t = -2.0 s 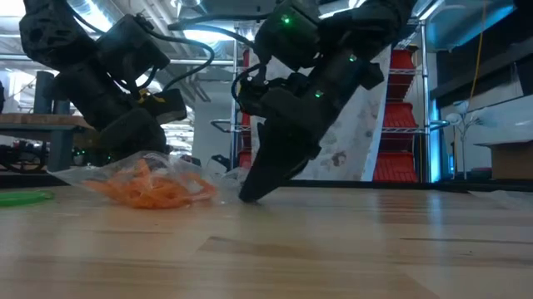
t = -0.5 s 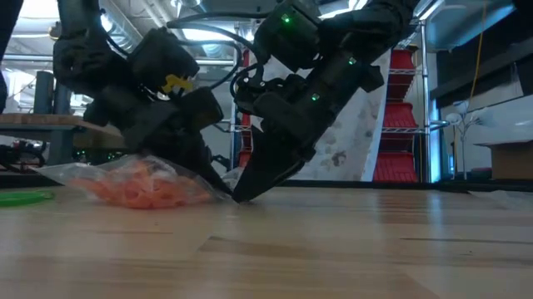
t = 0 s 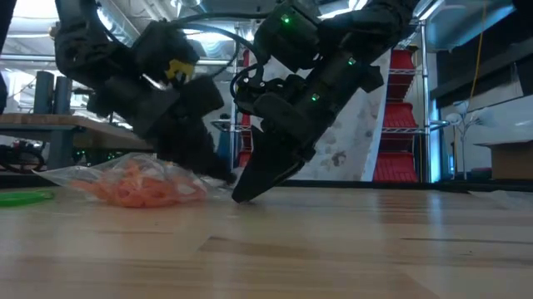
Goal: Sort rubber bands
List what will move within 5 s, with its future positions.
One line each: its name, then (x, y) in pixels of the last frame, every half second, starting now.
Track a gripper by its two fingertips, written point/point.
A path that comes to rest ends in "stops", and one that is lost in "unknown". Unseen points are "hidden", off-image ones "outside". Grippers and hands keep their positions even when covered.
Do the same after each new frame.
robot's left gripper: (234, 182)/(234, 182) (224, 205)/(223, 205) (214, 218)/(214, 218) (216, 215)/(216, 215) (216, 215)/(216, 215) (217, 214)/(216, 214) (217, 214)/(217, 214) (216, 215)/(216, 215) (225, 159)/(225, 159) (203, 176)/(203, 176) (210, 189)/(210, 189)
robot's right gripper: (240, 205)/(246, 206) (240, 206)/(246, 206) (245, 204)/(250, 206) (226, 179)/(232, 184) (222, 196)/(227, 198) (227, 202)/(233, 201) (248, 223)/(253, 223) (273, 223)/(274, 225) (240, 174)/(245, 178) (219, 197)/(227, 198) (221, 205)/(229, 205)

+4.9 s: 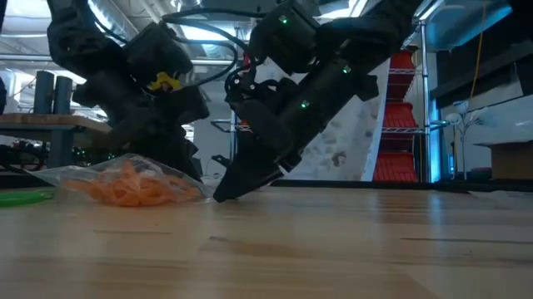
clear bag of orange rubber bands: (133, 182) (133, 181) (132, 181) (130, 182) (130, 182) (131, 182) (132, 182) (134, 182) (134, 182) (140, 182) (155, 183)
robot's left gripper: (204, 198)/(204, 198) (209, 195)/(209, 195) (204, 194)/(204, 194) (213, 181)/(213, 181) (205, 190)/(205, 190) (197, 199)/(197, 199) (196, 199)/(196, 199) (197, 198)/(197, 198) (199, 198)/(199, 198) (195, 200)/(195, 200) (194, 202)/(194, 202)
robot's right gripper: (220, 205)/(228, 204) (221, 206)/(229, 205) (221, 207)/(229, 206) (224, 209)/(231, 208) (224, 209)/(231, 209) (224, 209)/(231, 208) (204, 178)/(213, 180) (202, 185)/(210, 187) (208, 197)/(209, 197) (221, 210)/(221, 211) (247, 210)/(247, 210)

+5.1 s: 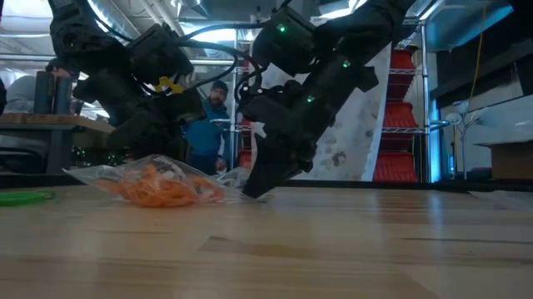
clear bag of orange rubber bands: (159, 183) (157, 183) (151, 183) (149, 183) (147, 183) (147, 183) (152, 183) (160, 184) (167, 184) (162, 184) (156, 183)
robot's left gripper: (193, 202)/(193, 202) (208, 183)/(208, 183) (204, 183)/(204, 183) (190, 139)/(190, 139) (187, 172)/(184, 168) (197, 189)/(196, 189) (206, 201)/(205, 201) (211, 200)/(211, 200) (206, 197)/(206, 197) (186, 208)/(186, 208) (178, 211)/(178, 211)
robot's right gripper: (254, 212)/(254, 212) (261, 218)/(261, 218) (249, 210)/(249, 210) (236, 199)/(237, 199) (233, 195)/(233, 195) (227, 189)/(227, 189) (224, 193)/(224, 193) (225, 195)/(225, 195) (233, 205)/(233, 205) (234, 210)/(234, 210) (239, 215)/(239, 215)

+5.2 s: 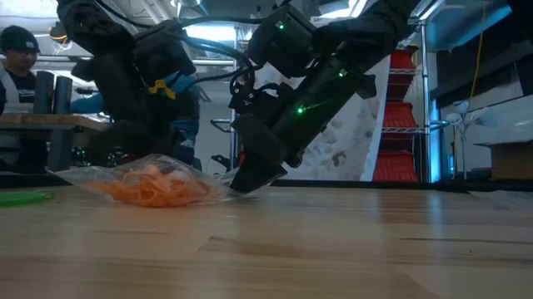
clear bag of orange rubber bands: (152, 183) (146, 182) (131, 182) (112, 180) (112, 180) (112, 180) (121, 181) (117, 178) stops
empty clear zip bag: (515, 199) (515, 199) (515, 199) (515, 199) (515, 199) (515, 199) (515, 199) (515, 199) (515, 199) (515, 199) (486, 201)
robot's left gripper: (166, 207)/(166, 207) (147, 207)/(147, 207) (123, 202)/(123, 202) (135, 156)/(135, 156) (138, 132)/(138, 132) (87, 130)/(87, 130) (155, 192)/(155, 192) (165, 146)/(165, 146) (154, 92)/(154, 92) (154, 84)/(154, 84) (156, 85)/(156, 85)
robot's right gripper: (239, 215)/(240, 215) (240, 216)/(240, 216) (239, 216)/(239, 216) (239, 215)/(240, 215) (245, 152)/(245, 152) (223, 108)/(223, 109) (219, 105)/(220, 105) (217, 102)/(218, 102) (398, 101)/(398, 102) outside (458, 208)/(473, 212)

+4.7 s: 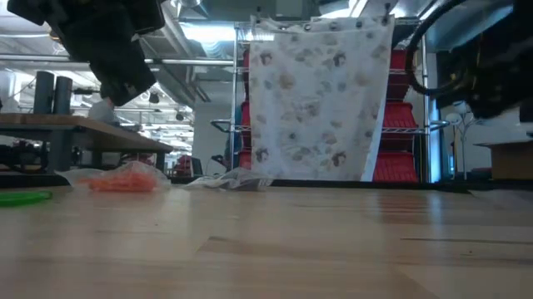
empty clear zip bag: (515, 199) (462, 202) (426, 204) (426, 204) (395, 206) (318, 210) (272, 213) (272, 213) (269, 213) (255, 207) (242, 179)
robot's left gripper: (151, 85)/(151, 85) (164, 74)/(164, 74) (210, 68)/(210, 68) (286, 146)/(286, 146) (271, 158)/(271, 158) (270, 148)/(270, 148) (211, 154)/(211, 154) (232, 161)/(235, 154) (237, 172)/(238, 161) (236, 207)/(237, 198) (245, 204)/(245, 203)
robot's right gripper: outside (349, 176)/(367, 192) (379, 137)/(386, 147) (438, 177)/(449, 179) (437, 202)/(458, 212) (313, 187)/(332, 213) (347, 168)/(360, 184) (370, 167)/(378, 186) (377, 179)/(377, 193) (344, 222)/(350, 224) (337, 224)/(344, 222)

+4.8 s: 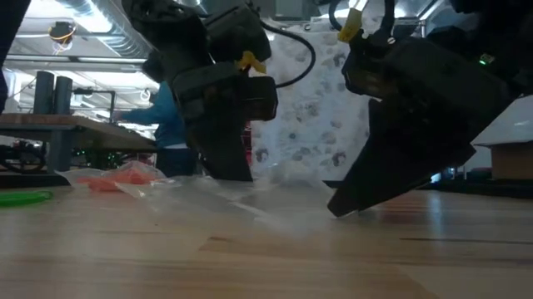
empty clear zip bag: (244, 198) (240, 151) (220, 38) (213, 12) (224, 16) (238, 21) (250, 32) (246, 59) (233, 73) (229, 73) (227, 74)
robot's left gripper: (246, 206)/(245, 197) (231, 142)/(231, 142) outside outside outside outside outside outside outside (292, 2)/outside outside
robot's right gripper: (337, 223)/(345, 222) (339, 181)/(342, 182) outside/(349, 3) outside outside outside outside (288, 15)/(288, 15) (270, 36)/(270, 36) (265, 36)/(265, 36) (265, 36)/(265, 36)

